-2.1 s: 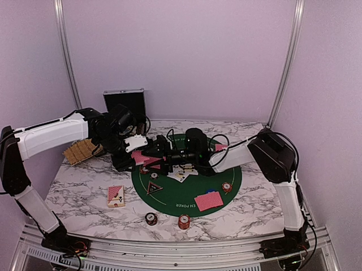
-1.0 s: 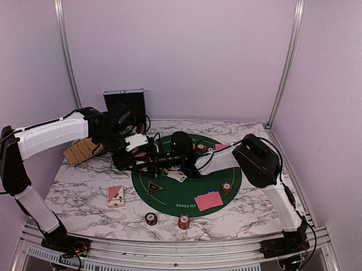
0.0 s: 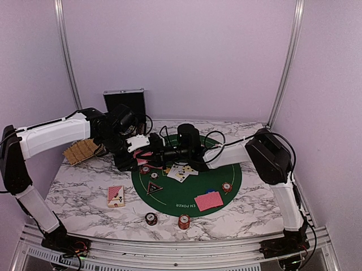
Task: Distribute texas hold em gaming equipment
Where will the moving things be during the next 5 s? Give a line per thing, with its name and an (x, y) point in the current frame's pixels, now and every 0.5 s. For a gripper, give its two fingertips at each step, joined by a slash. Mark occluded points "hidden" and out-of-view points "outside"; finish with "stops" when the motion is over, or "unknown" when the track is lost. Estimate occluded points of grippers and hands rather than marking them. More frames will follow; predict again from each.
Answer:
red-backed playing card: (137, 156) (137, 156) (137, 156) (138, 156) (139, 156) (141, 155) (149, 154) (171, 155) (190, 164) (194, 171) (197, 172)
robot's right gripper: (138, 157)/(138, 159) (139, 155)/(141, 159) (140, 153)/(143, 162) (143, 154)/(146, 162) (148, 153)/(150, 157) (150, 152)/(150, 152) (158, 149)/(158, 149) (183, 151)/(183, 151) (199, 161)/(199, 161) (203, 165)/(203, 165) (204, 166)/(208, 169)

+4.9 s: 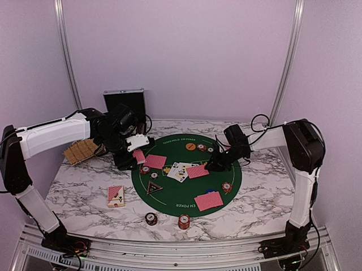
robot's right gripper: (205, 168)/(207, 169) (203, 157)/(214, 163) (168, 147)/(176, 159) (146, 153)/(151, 166) (139, 153)/(143, 167) (131, 156)/(136, 169) (130, 159)/(135, 170) (135, 156)/(139, 166) (138, 155)/(142, 165) (134, 154)/(138, 165) (135, 157)/(139, 166)

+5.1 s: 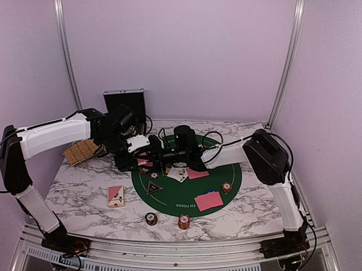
red-backed playing card: (137, 158) (139, 157) (141, 156) (146, 156) (158, 155) (181, 160) (192, 173) (196, 174) stops
deck of red-backed cards: (137, 158) (137, 158) (137, 158) (137, 158) (137, 158) (134, 160) (120, 162) (107, 163) (103, 167) (102, 171) (104, 175)
robot's left gripper: (132, 158)/(136, 170) (132, 158)/(136, 170) (132, 158)/(136, 170) (132, 158)/(136, 170) (132, 158)/(136, 170) (130, 160)/(135, 173) (114, 163)/(119, 174) (102, 165)/(108, 176) (96, 169)/(103, 179) (98, 173)/(105, 182) (97, 171)/(108, 184)
robot's right gripper: (136, 156)/(140, 164) (144, 153)/(146, 158) (148, 153)/(148, 155) (153, 151)/(153, 151) (166, 149)/(166, 149) (190, 153)/(190, 153) (199, 167)/(199, 167) (203, 171)/(203, 171) (201, 167)/(207, 170) (199, 155)/(207, 161) (199, 151)/(208, 158)

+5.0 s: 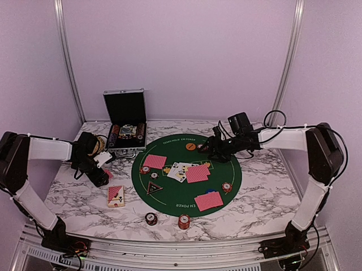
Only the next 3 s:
robot's left gripper: (98, 172)/(107, 183) (96, 170)/(107, 183) (95, 146)/(111, 157) (89, 143)/(106, 148) (83, 143)/(100, 144) (80, 147)/(98, 148) (78, 151)/(96, 152)
robot's right gripper: (199, 151)/(208, 158) (198, 148)/(210, 156) (218, 132)/(234, 139) (264, 142)/(283, 150) (272, 151)/(293, 156) (277, 147)/(297, 154) (271, 150)/(291, 154)

